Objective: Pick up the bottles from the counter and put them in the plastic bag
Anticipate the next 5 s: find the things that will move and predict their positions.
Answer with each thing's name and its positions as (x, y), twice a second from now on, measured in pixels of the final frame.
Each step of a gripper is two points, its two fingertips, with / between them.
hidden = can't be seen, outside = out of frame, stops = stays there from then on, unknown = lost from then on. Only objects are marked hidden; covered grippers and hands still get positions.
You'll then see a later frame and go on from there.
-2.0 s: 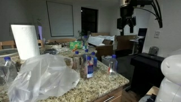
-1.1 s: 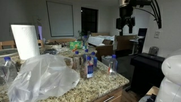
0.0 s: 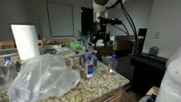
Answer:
blue-capped water bottle: (89, 67) (89, 67) (89, 67) (89, 67) (89, 67) (88, 67) (83, 67) (75, 67) (66, 66) (54, 65) (41, 73)
translucent plastic bag: (43, 78) (43, 78) (43, 78) (43, 78) (43, 78) (43, 78) (42, 78) (40, 78) (38, 78) (34, 76) (32, 77)
gripper: (106, 48)/(96, 49) (98, 52)/(87, 54) (98, 53)/(87, 54) (95, 58)/(85, 59) (92, 60)/(84, 61) (89, 60)/(86, 60) (89, 58)/(85, 58) (81, 56)/(77, 55) (72, 61)/(68, 59) (64, 55)/(61, 53) (52, 67)/(49, 64)

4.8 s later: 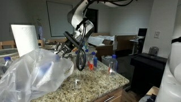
blue-capped water bottle: (47, 69) (33, 79) (33, 80) (34, 80) (35, 79) (41, 80) stops
blue-capped water bottle: (77, 60) (77, 60) (77, 60) (77, 60) (77, 60) (77, 60) (77, 60) (77, 60) (78, 60) (79, 60) (81, 59)
translucent plastic bag: (33, 76) (31, 78) (31, 77) (32, 77) (33, 76) (36, 80) stops
gripper: (57, 61)/(53, 57) (48, 73)/(45, 70) (50, 74)/(43, 68) (53, 73)/(43, 64) (64, 63)/(54, 56) (75, 50)/(64, 45) (80, 48)/(70, 47) (81, 52)/(72, 53) (81, 54)/(75, 55) (80, 54)/(77, 54) (80, 53)/(77, 54)

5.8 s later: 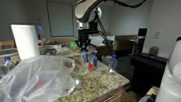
blue-capped water bottle: (41, 80) (41, 80) (40, 80) (35, 82) (32, 87) (30, 88) (28, 92) (29, 92) (32, 92) (35, 91) (35, 91)
blue-capped water bottle: (84, 59) (74, 62) (63, 67) (50, 77) (44, 89) (43, 91) (42, 95) (46, 93) (49, 91) (52, 91) (52, 91)
translucent plastic bag: (36, 80) (36, 80) (35, 79) (33, 79) (32, 81) (35, 81) (37, 83) (37, 82) (38, 81) (41, 83) (41, 83)
gripper: (85, 51)/(82, 51) (78, 54)/(75, 54) (69, 61)/(65, 59) (58, 69)/(55, 66) (53, 86)/(48, 83) (57, 92)/(51, 88) (60, 91)/(49, 83) (61, 86)/(50, 79) (67, 60)/(56, 55) (77, 44)/(68, 42) (90, 45)/(82, 46)

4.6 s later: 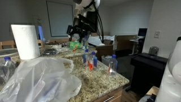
blue-capped water bottle: (35, 91) (35, 91) (35, 91) (35, 91) (35, 91) (35, 91) (35, 91) (35, 91) (32, 91) (26, 92) (22, 93)
blue-capped water bottle: (52, 91) (52, 91) (52, 91) (52, 91) (52, 91) (52, 91) (52, 91) (51, 91) (46, 93) (38, 95) (34, 97)
blue-capped water bottle: (92, 61) (92, 61) (92, 61) (92, 61) (92, 61) (90, 61) (85, 60) (76, 66) (61, 78) (49, 87) (44, 93)
translucent plastic bag: (41, 83) (41, 83) (41, 83) (41, 83) (41, 83) (41, 83) (41, 83) (41, 83) (38, 83) (34, 83) (33, 83)
gripper: (79, 43)/(70, 41) (92, 46)/(84, 48) (99, 51)/(92, 53) (98, 53)/(90, 54) (94, 55)/(91, 55) (94, 54)/(91, 55) (91, 50)/(88, 49) (81, 56)/(77, 54) (70, 69)/(66, 67) (60, 78)/(57, 75) (56, 87)/(52, 83)

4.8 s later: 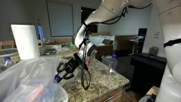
blue-capped water bottle: (24, 92) (20, 94) (19, 94) (22, 92) (26, 92) stops
blue-capped water bottle: (35, 96) (32, 97) (33, 96) (36, 93) (40, 92) stops
blue-capped water bottle: (44, 91) (43, 96) (46, 94) (50, 91) stops
translucent plastic bag: (33, 83) (33, 83) (33, 80) (35, 80) (38, 83) stops
gripper: (58, 82)/(54, 79) (55, 91)/(51, 87) (61, 73)/(53, 66) (70, 48)/(60, 42) (80, 44)/(71, 41) (87, 34)/(79, 34) (90, 32)/(82, 33) (90, 34)/(82, 34) (91, 45)/(83, 45) (92, 50)/(84, 50) (91, 52)/(85, 52)

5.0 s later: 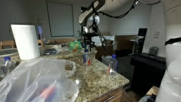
blue-capped water bottle: (87, 58) (87, 58) (88, 57) (88, 57) (89, 57) (89, 57) (89, 57) (83, 57) (74, 59) (68, 64) (71, 64)
gripper: (91, 52)/(85, 52) (88, 52)/(87, 52) (89, 52)/(87, 52) (91, 51)/(84, 51) (90, 51)/(84, 51) (90, 52)/(87, 52) (91, 51)/(88, 50) (91, 51)/(88, 50) (81, 52)/(77, 50) (74, 57)/(70, 55) (77, 57)/(73, 55)

